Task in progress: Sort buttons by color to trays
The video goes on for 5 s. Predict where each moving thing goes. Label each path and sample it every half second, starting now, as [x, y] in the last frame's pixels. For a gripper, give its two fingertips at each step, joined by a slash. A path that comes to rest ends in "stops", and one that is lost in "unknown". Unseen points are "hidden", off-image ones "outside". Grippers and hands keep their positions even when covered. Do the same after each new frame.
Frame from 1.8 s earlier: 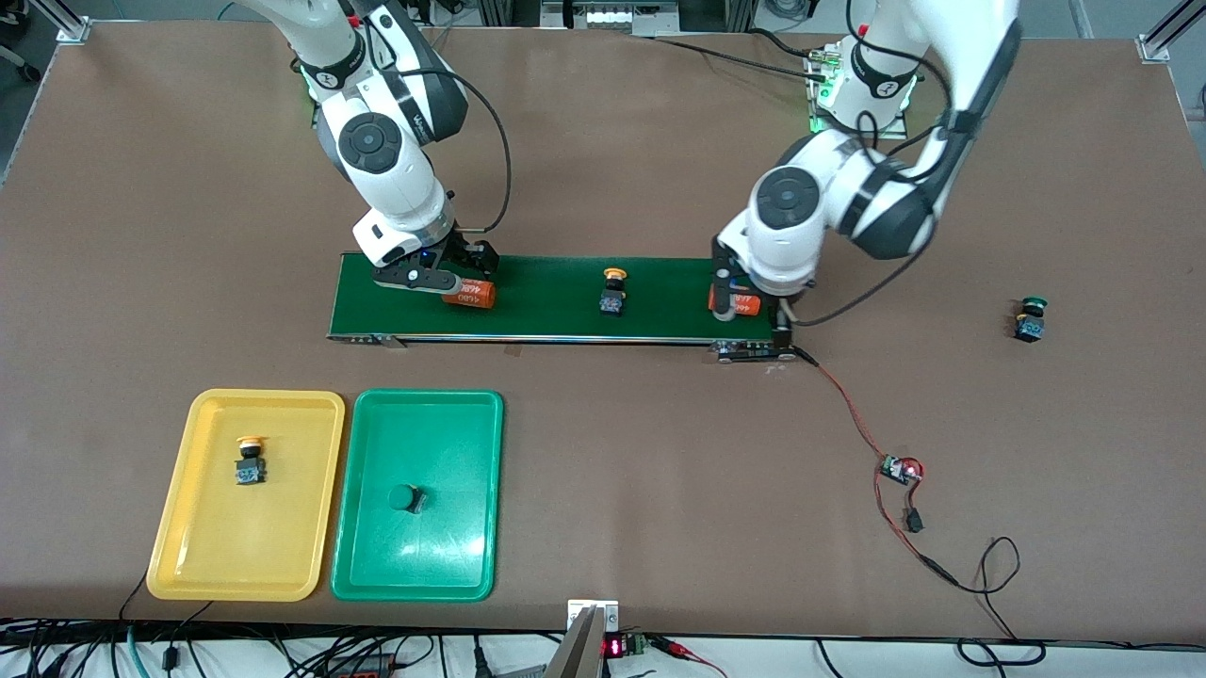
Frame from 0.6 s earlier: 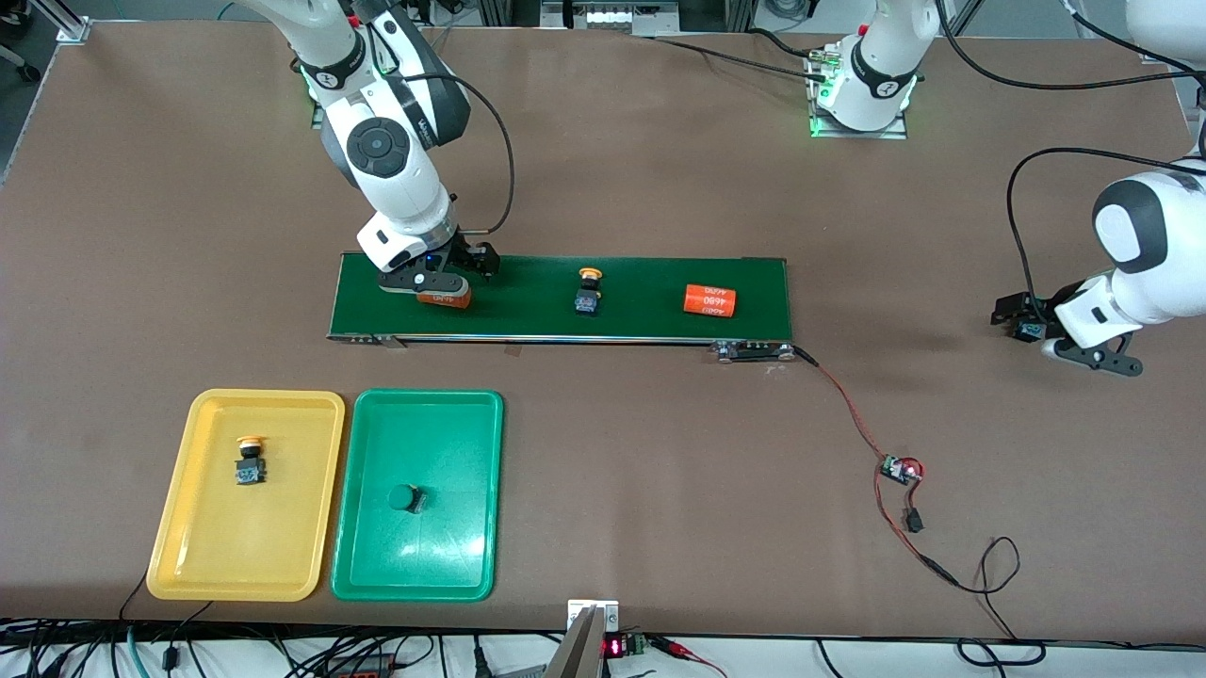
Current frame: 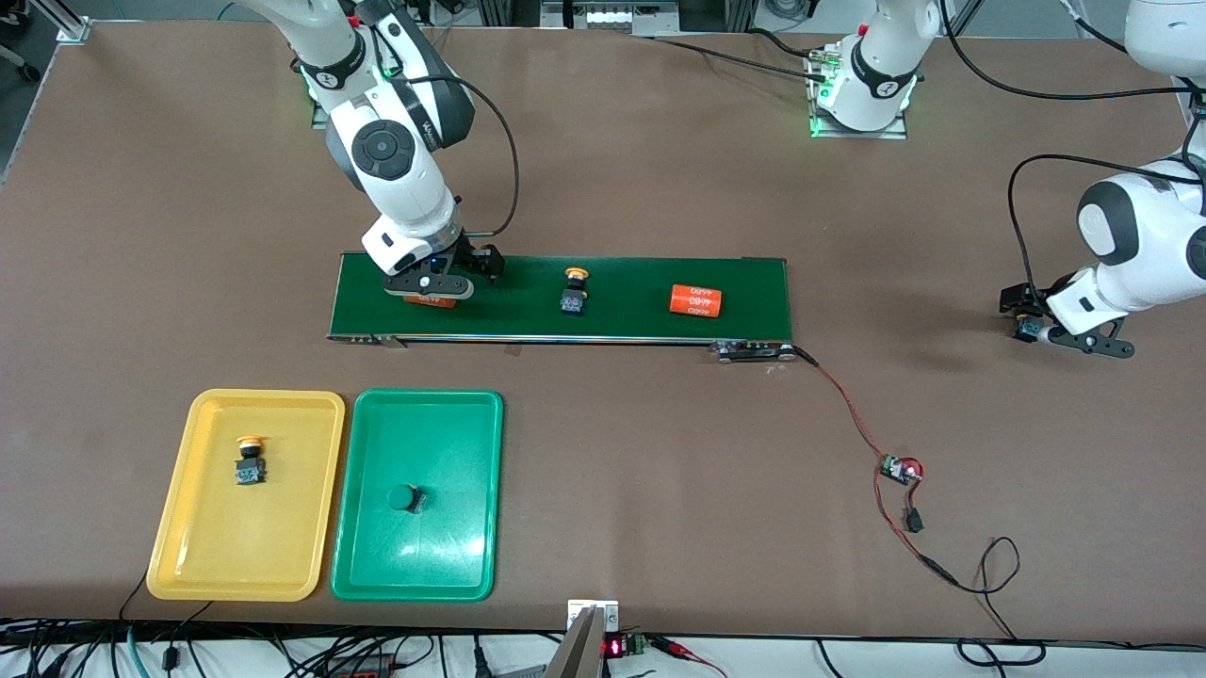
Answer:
orange cylinder: [430, 292] [419, 291] [407, 290] [395, 290] [385, 290] [375, 290] [366, 290] [355, 292] [344, 294] [335, 296] hidden
orange cylinder: [695, 299] [684, 299] [673, 299] [663, 299] [652, 299] [641, 299] [631, 299] [621, 296] [611, 294] [601, 292] [590, 290]
yellow-capped push button: [573, 290] [563, 290] [553, 290] [542, 290] [532, 290] [520, 290] [513, 290] hidden hidden hidden hidden
green-capped push button: [1031, 318] [1030, 318] [1027, 318] [1023, 318] [1021, 318] hidden hidden hidden hidden [725, 301] [715, 301]
robot's left gripper: [1004, 308]/[1055, 319] [1006, 310]/[1056, 321] [1008, 314]/[1053, 327] [1017, 317]/[1039, 325] [994, 322]/[1015, 333] [861, 311]/[884, 316] [771, 292]/[794, 294] [733, 304]/[756, 306] [714, 310]/[757, 315] [803, 339]/[859, 334] [948, 370]/[1006, 358]
robot's right gripper: [437, 279]/[487, 282] [439, 281]/[490, 284] [449, 284]/[500, 287] [449, 285]/[500, 288] [451, 286]/[502, 289] [458, 292]/[509, 293] [459, 294]/[510, 295] [468, 296]/[518, 297] [482, 300]/[512, 300] [470, 313]/[494, 313] [362, 371]/[387, 372]

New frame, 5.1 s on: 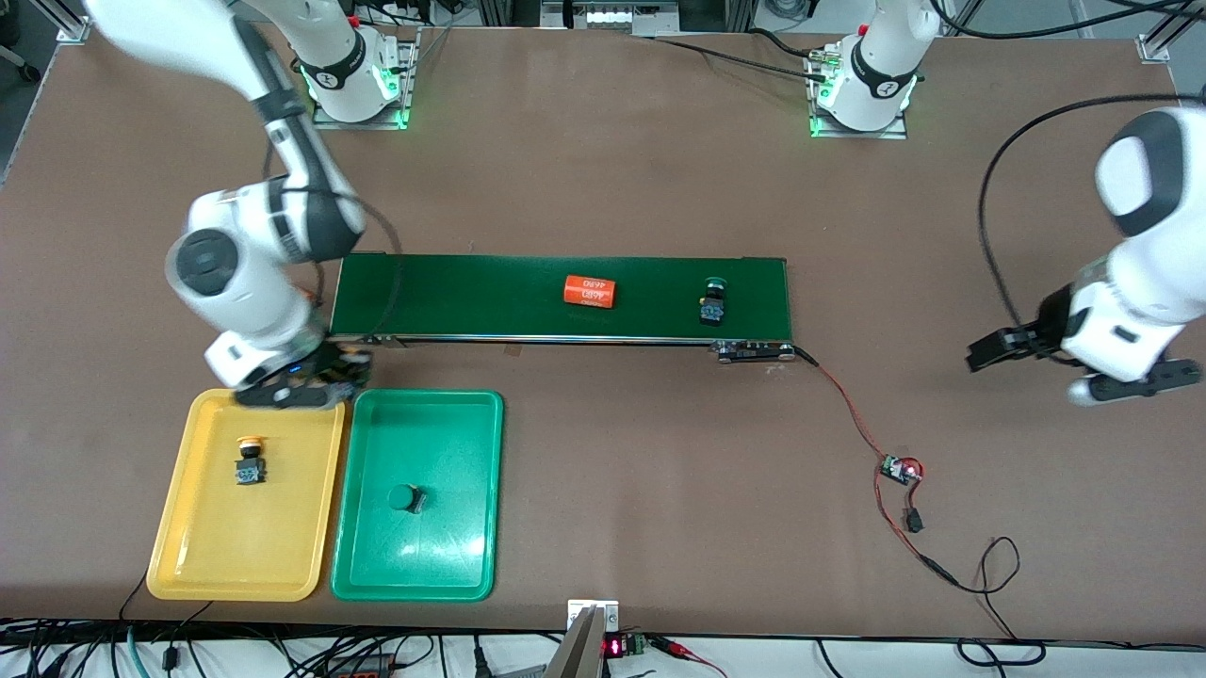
orange cylinder: [588, 290] [578, 290] [568, 290] [558, 290] [546, 290] [537, 290] [527, 290] [516, 288] [506, 290] [497, 290] [485, 290]
green-capped push button: [712, 301] [702, 301] [692, 301] [682, 301] [671, 301] [660, 300] [650, 299] [640, 299] [629, 299] [619, 299] [608, 299]
robot's left gripper: [973, 364]/[1034, 353] [1037, 344]/[1107, 334] [1023, 339]/[1094, 333] [1026, 327]/[1098, 321] [1035, 285]/[1108, 280] stops
robot's right gripper: [330, 386]/[356, 386] [249, 435]/[274, 435] [269, 451]/[292, 451] [260, 451]/[304, 452] [282, 417]/[334, 413] [339, 316]/[393, 319] [432, 260]/[485, 269] [428, 261]/[481, 269] [442, 261]/[495, 268] [454, 277]/[506, 282] [459, 284]/[511, 289]

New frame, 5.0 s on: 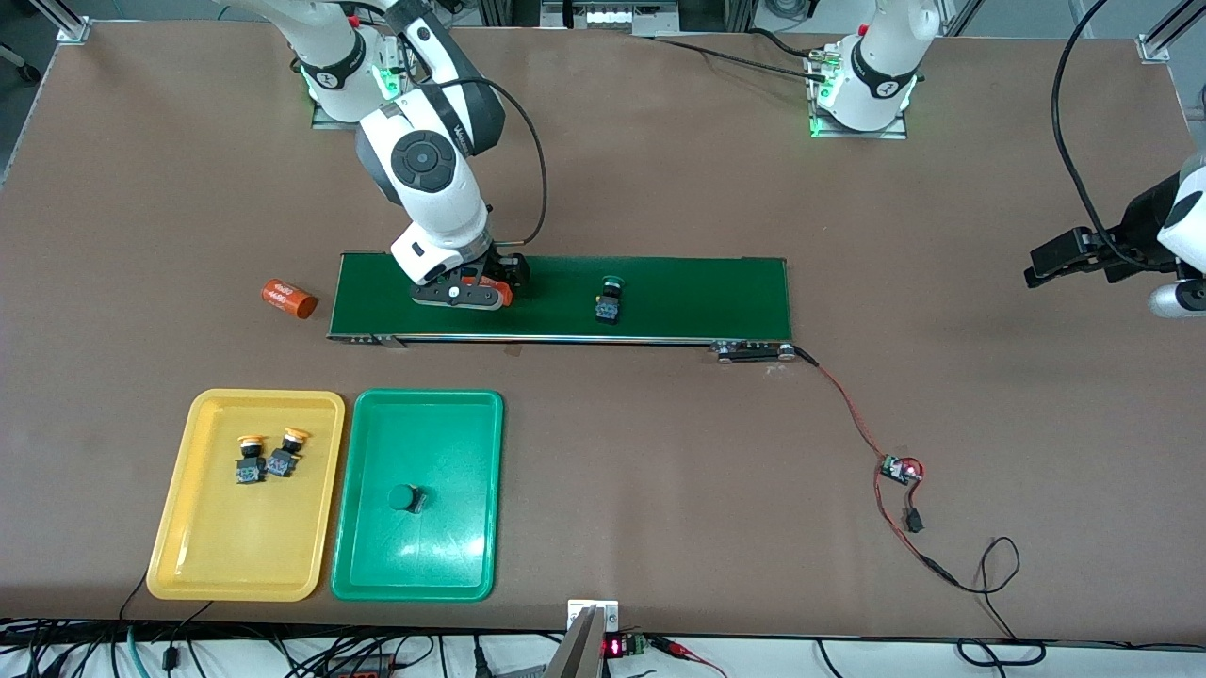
orange cylinder: [486, 290] [475, 289] [463, 288] [452, 288] [441, 288] [431, 287] [420, 286] [410, 286] [400, 286] [390, 286] [380, 286]
green-capped push button: [609, 299] [597, 299] [588, 299] [577, 299] [565, 299] [555, 299] [545, 299] [539, 299] [532, 299] [522, 297] [513, 296]

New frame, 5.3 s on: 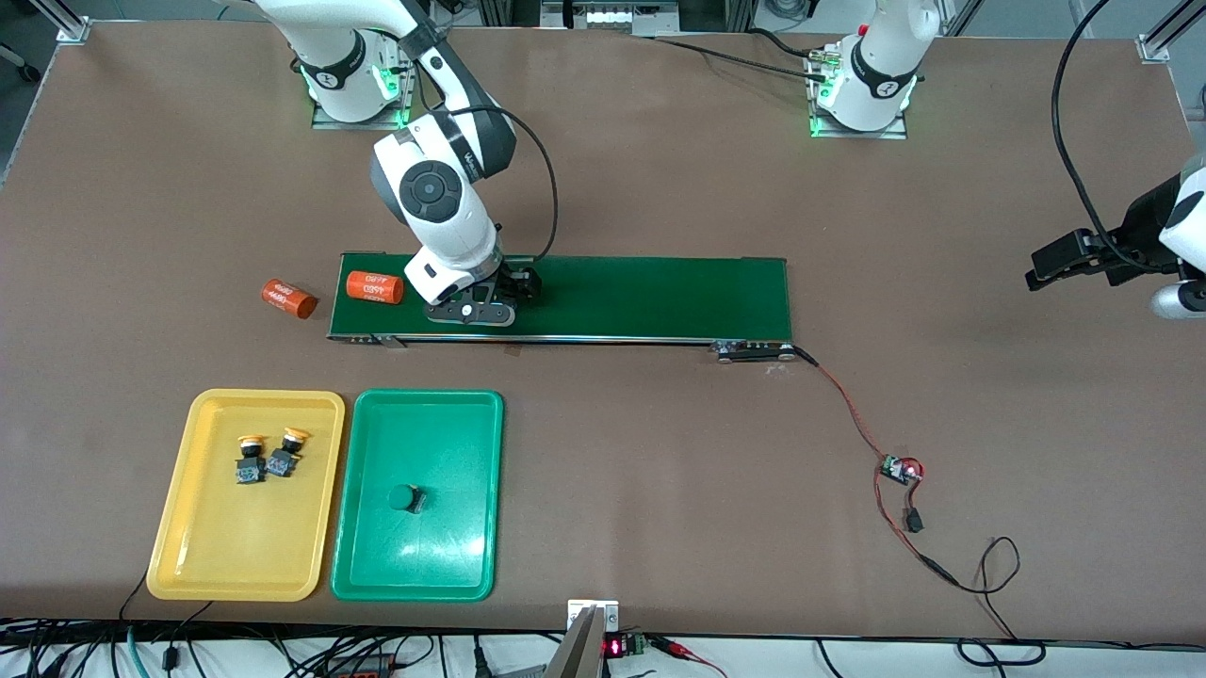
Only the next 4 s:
orange cylinder: [373, 286] [364, 286] [353, 286] [341, 284] [333, 281] [315, 277] [322, 271] stops
green-capped push button: hidden hidden hidden hidden [415, 391] [437, 447] [442, 465] stops
robot's right gripper: [473, 296]/[524, 299] [478, 299]/[519, 300] [487, 302]/[508, 302] [458, 334]/[481, 334] [395, 405]/[420, 403] [418, 456]/[440, 454] [398, 459]/[448, 455] [327, 444]/[385, 444] [149, 345]/[218, 352]

